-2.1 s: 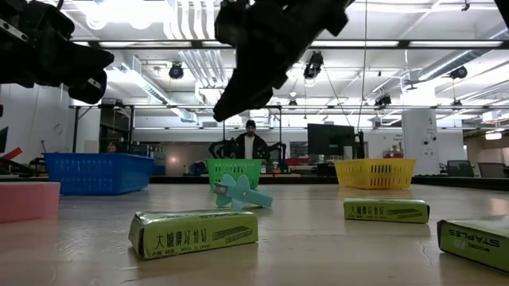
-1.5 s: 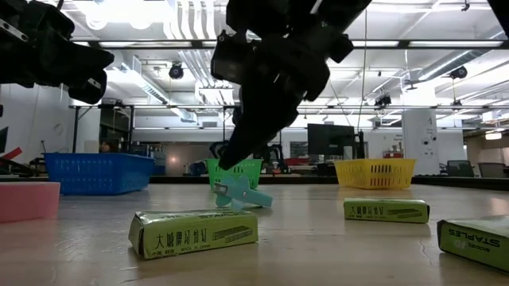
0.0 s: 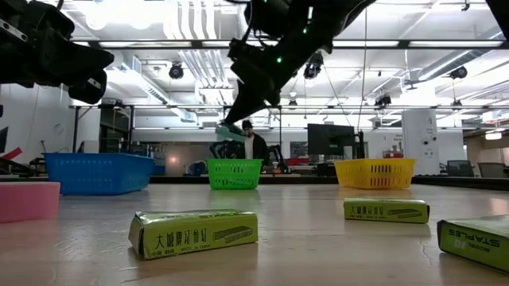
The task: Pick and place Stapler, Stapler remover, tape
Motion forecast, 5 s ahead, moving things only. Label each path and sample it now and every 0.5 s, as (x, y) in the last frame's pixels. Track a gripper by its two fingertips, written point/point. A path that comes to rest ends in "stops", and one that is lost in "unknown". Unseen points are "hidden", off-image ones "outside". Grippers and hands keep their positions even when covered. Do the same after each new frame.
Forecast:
teal flower-shaped staple remover: (231, 133) (243, 143) (235, 162) (235, 179) stops
green staple box: (484, 242) (484, 242) (484, 242) (484, 242) (484, 242) (484, 242) (484, 242) (484, 242) (481, 241) (472, 219) (463, 124)
robot's left gripper: (109, 67)/(108, 66) (109, 67)/(108, 66) (109, 67)/(108, 66) (109, 67)/(108, 66) (109, 67)/(108, 66) (109, 67)/(108, 66) (109, 67)/(108, 66) (109, 67)/(108, 66) (109, 67)/(108, 66) (110, 64)/(108, 62) (105, 2)/outside
robot's right gripper: (228, 122)/(228, 122) (242, 134)/(242, 134) (237, 146)/(239, 146) (240, 105)/(242, 112) (353, 36)/(345, 49) (463, 64)/(432, 89) outside/(496, 176) outside/(495, 215) outside/(490, 272) outside outside/(472, 143)

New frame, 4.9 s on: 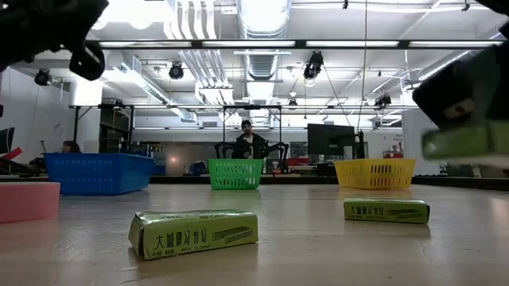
green staple box: (471, 144) (430, 45) (387, 7) (366, 9) (362, 11) (358, 20) (347, 27) (328, 33) (322, 37) (315, 36) (308, 35)
robot's left gripper: (107, 7)/(105, 5) (124, 30)/(123, 27) (155, 36)/(153, 29) (216, 35)/(215, 14) (258, 25)/(258, 2) (260, 22)/outside (260, 23)/outside stops
robot's right gripper: outside/(487, 161) (451, 44)/(416, 66) (394, 6)/(378, 19) (365, 13)/(356, 19) (366, 18)/(358, 22) (363, 22)/(356, 24) (348, 31)/(345, 31) (330, 36)/(329, 35) (322, 42)/(322, 39) (321, 43)/(321, 40) (313, 41)/(313, 37)

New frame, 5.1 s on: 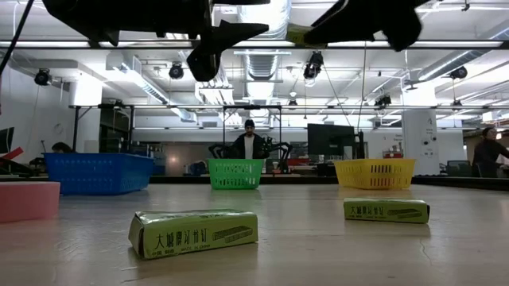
green staple box: (307, 35) (288, 28) (278, 27) (278, 33) (219, 77) (171, 112) hidden hidden hidden hidden hidden
green staple box: (387, 211) (387, 211) (387, 211) (387, 211) (387, 211) (387, 211) (387, 211) (387, 211) (387, 211) (372, 199) (347, 179)
robot's left gripper: (260, 24)/(262, 2) (260, 28)/(263, 7) (261, 30)/(263, 14) (263, 27)/(264, 22) (248, 67)/(249, 64) (142, 102)/(145, 101) (123, 140)/(126, 139) (124, 141)/(132, 140) (179, 86)/(187, 78) (189, 74)/(197, 64) (189, 74)/(197, 65)
robot's right gripper: (307, 41)/(307, 37) (288, 35)/(289, 30) (279, 32)/(281, 27) (277, 32)/(278, 27) (291, 55)/(292, 45) (312, 85)/(313, 76) (312, 85)/(312, 76) (322, 102)/(320, 97) (386, 127)/(364, 141) (415, 211)/(383, 211) (410, 224)/(383, 217)

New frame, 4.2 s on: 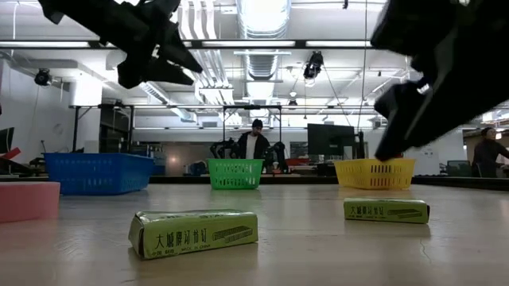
green staple box: (387, 211) (362, 191) (337, 171) (313, 152) (286, 102) (268, 72) (261, 65) hidden hidden hidden hidden
robot's left gripper: (188, 72)/(196, 63) (189, 74)/(197, 64) (194, 75)/(202, 63) (231, 66)/(232, 54) (244, 59)/(243, 49) (250, 63)/(250, 53) (250, 57)/(250, 55) (204, 73)/(204, 70) (121, 107)/(124, 107) (123, 119)/(125, 119) (145, 100)/(146, 87)
robot's right gripper: (408, 144)/(379, 157) (414, 228)/(382, 221) (400, 221)/(383, 216) (329, 167)/(327, 166) (293, 94)/(292, 95) (278, 85)/(278, 86) (274, 78)/(275, 79) (280, 86)/(281, 91) (280, 91)/(281, 98) (282, 90)/(282, 97) (285, 126)/(279, 133)

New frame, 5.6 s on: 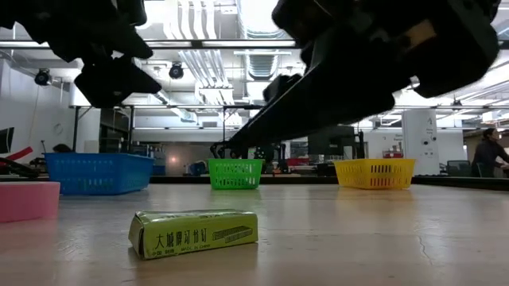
green staple box: (194, 233) (194, 233) (191, 230) (226, 149) (231, 58) (230, 59) (223, 81) (206, 136) (190, 190) (187, 201) (184, 202)
robot's left gripper: (162, 81)/(155, 52) (167, 67)/(160, 36) (168, 67)/(161, 37) (179, 69)/(184, 38) (205, 63)/(211, 32) (218, 65)/(224, 35) (224, 57)/(225, 52) (199, 70)/(202, 64) (173, 69)/(174, 67) (171, 78)/(174, 70) (168, 86)/(171, 78)
robot's right gripper: (257, 134)/(239, 144) (231, 243)/(199, 226) (230, 238)/(218, 232) (247, 150)/(240, 148) (246, 59)/(247, 60) (245, 67)/(246, 66) (243, 67)/(245, 66) (265, 93)/(266, 90) (242, 88)/(240, 104) (201, 198)/(213, 189) (198, 214)/(208, 204)

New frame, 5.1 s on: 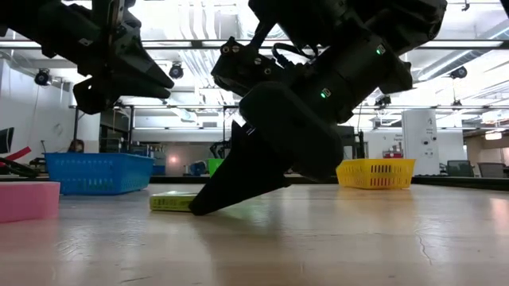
green staple box: (183, 202) (187, 183) (191, 121) (192, 81) (190, 74) (188, 68) (163, 86) (137, 104) (116, 118) hidden hidden
robot's left gripper: (168, 86)/(171, 78) (167, 87)/(171, 78) (175, 65)/(177, 54) (177, 62)/(179, 47) (177, 77)/(183, 52) (188, 73)/(193, 50) (193, 60)/(194, 50) (182, 63)/(183, 57) (108, 115)/(111, 113) (101, 131)/(106, 129) (129, 96)/(132, 74)
robot's right gripper: (199, 214)/(207, 204) (201, 207)/(204, 201) (208, 128)/(211, 124) (212, 86)/(215, 84) (206, 75)/(209, 73) (202, 73)/(206, 71) (197, 67)/(201, 65) (213, 95)/(220, 88) (231, 120)/(237, 114) (232, 120)/(238, 114) (241, 127)/(245, 121)

